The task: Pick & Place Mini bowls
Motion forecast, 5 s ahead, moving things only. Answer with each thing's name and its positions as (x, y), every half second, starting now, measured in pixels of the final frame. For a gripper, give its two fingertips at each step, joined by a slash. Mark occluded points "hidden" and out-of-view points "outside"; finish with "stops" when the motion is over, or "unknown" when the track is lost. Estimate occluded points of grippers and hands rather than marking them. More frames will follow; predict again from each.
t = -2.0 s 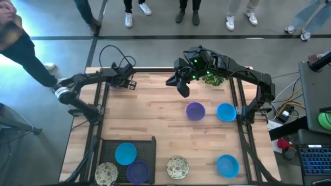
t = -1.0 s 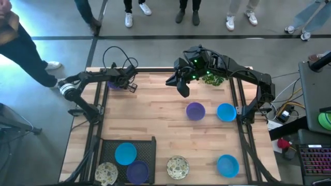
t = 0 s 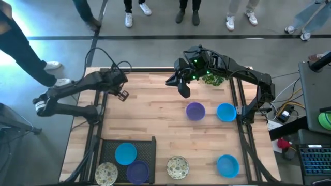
purple mini bowl: hidden hidden (127, 119) (132, 139) (135, 157) (136, 162) (137, 167) stops
robot's left gripper: (118, 89)/(118, 89) (127, 103)/(127, 103) (132, 126)/(132, 126) (136, 148)/(136, 148) (137, 169)/(137, 169) (139, 178)/(139, 178) (139, 178)/(139, 178) (139, 177)/(139, 178) (139, 177)/(139, 179) (133, 160)/(134, 162) (131, 134)/(132, 136)
robot's right gripper: (166, 84)/(166, 83) (167, 84)/(167, 83) (167, 85)/(167, 83) (169, 87)/(169, 86) (170, 94)/(170, 92) (170, 94)/(170, 92) (170, 94)/(170, 92) (170, 94)/(170, 92) (170, 94)/(170, 92) (172, 93)/(172, 91) (177, 95)/(176, 93)

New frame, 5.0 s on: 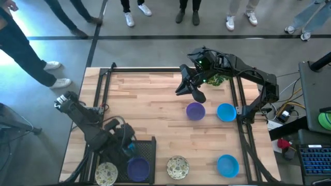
blue mini bowl: (227, 112) (227, 112) (227, 112) (227, 112) (227, 112) (227, 112) (227, 112) (227, 111) (228, 110) (227, 109) (224, 103)
robot's left gripper: (131, 134)/(132, 136) (131, 110)/(132, 112) (125, 91)/(126, 93) (122, 86)/(124, 88) (120, 84)/(122, 85) stops
robot's right gripper: (177, 95)/(176, 93) (187, 95)/(187, 93) (200, 90)/(201, 89) (207, 98)/(208, 97) (217, 105)/(219, 104) (219, 111)/(221, 111) (216, 112)/(217, 111) (214, 113)/(216, 113) (216, 114)/(217, 113) (218, 115)/(220, 115) (215, 112)/(215, 112)

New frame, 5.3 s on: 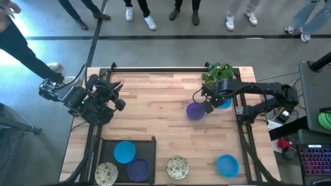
blue mini bowl: (221, 100) (201, 85) (184, 81) (172, 80) (167, 82) (165, 82) (165, 82) (164, 82) (164, 83) (163, 84) (156, 88)
robot's left gripper: (121, 83)/(123, 84) (123, 80)/(127, 83) (129, 81)/(133, 83) (138, 78)/(142, 80) (147, 79)/(151, 81) (152, 78)/(156, 80) (154, 80)/(157, 81) (155, 79)/(155, 79) (155, 80)/(155, 80) (155, 80)/(155, 80) (148, 78)/(148, 78)
robot's right gripper: (213, 105)/(213, 105) (195, 93)/(195, 93) (180, 90)/(180, 90) (174, 91)/(174, 91) (172, 90)/(172, 90) (171, 90)/(171, 90) (171, 91)/(171, 91) (171, 90)/(171, 90) (171, 91)/(171, 90) (172, 95)/(168, 90) (172, 97)/(170, 92)

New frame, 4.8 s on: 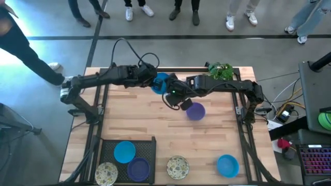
blue mini bowl: (161, 83) (148, 95) (135, 107) (129, 120) (126, 132) (124, 144) (123, 151) stops
robot's left gripper: (152, 79)/(152, 79) (140, 81)/(140, 81) (132, 95)/(132, 95) (123, 117)/(123, 117) (125, 135)/(125, 135) (124, 138)/(124, 138) (125, 141)/(125, 141) (125, 141)/(125, 141) (127, 141)/(126, 143) (130, 141)/(129, 144) (131, 135)/(131, 138)
robot's right gripper: (172, 95)/(169, 91) (176, 94)/(175, 88) (183, 88)/(183, 83) (184, 88)/(184, 82) (184, 87)/(184, 82) (184, 87)/(184, 81) (183, 86)/(183, 81) (183, 86)/(183, 81) (183, 86)/(183, 81) (184, 86)/(184, 81) (191, 93)/(192, 89)

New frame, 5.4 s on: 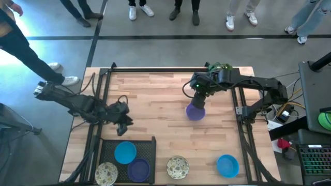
purple mini bowl: (195, 111) (195, 111) (195, 111) (195, 111) (194, 110) (190, 105) (180, 91) (169, 81) (164, 85) (162, 89) (161, 90)
robot's left gripper: (132, 121)/(133, 123) (134, 110)/(135, 113) (135, 109)/(136, 112) (135, 108)/(136, 110) (135, 107)/(136, 110) (135, 106)/(136, 109) (136, 102)/(137, 105) (142, 91)/(144, 93) (148, 85)/(150, 88) (152, 86)/(154, 88) (151, 84)/(153, 86)
robot's right gripper: (195, 96)/(197, 92) (199, 101)/(201, 98) (200, 106)/(203, 104) (197, 107)/(200, 105) (198, 107)/(200, 105) (197, 104)/(197, 104) (184, 83)/(184, 83) (175, 73)/(175, 73) (169, 78)/(169, 78) (167, 80)/(167, 80) (166, 82)/(166, 82)

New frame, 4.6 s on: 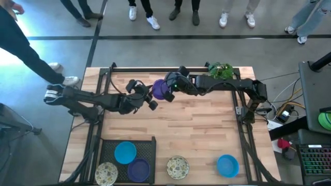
purple mini bowl: (162, 89) (161, 90) (159, 91) (154, 95) (145, 110) (134, 139) (134, 158) (136, 168) stops
robot's left gripper: (152, 85)/(154, 87) (152, 85)/(153, 85) (152, 85)/(152, 85) (151, 86)/(151, 86) (142, 100)/(142, 100) (134, 128)/(134, 128) (137, 148)/(137, 148) (139, 157)/(139, 157) stops
robot's right gripper: (167, 81)/(167, 81) (166, 82)/(166, 82) (165, 83)/(166, 82) (164, 89)/(166, 84) (171, 86)/(173, 81) (176, 84)/(179, 79) (178, 86)/(179, 81) stops

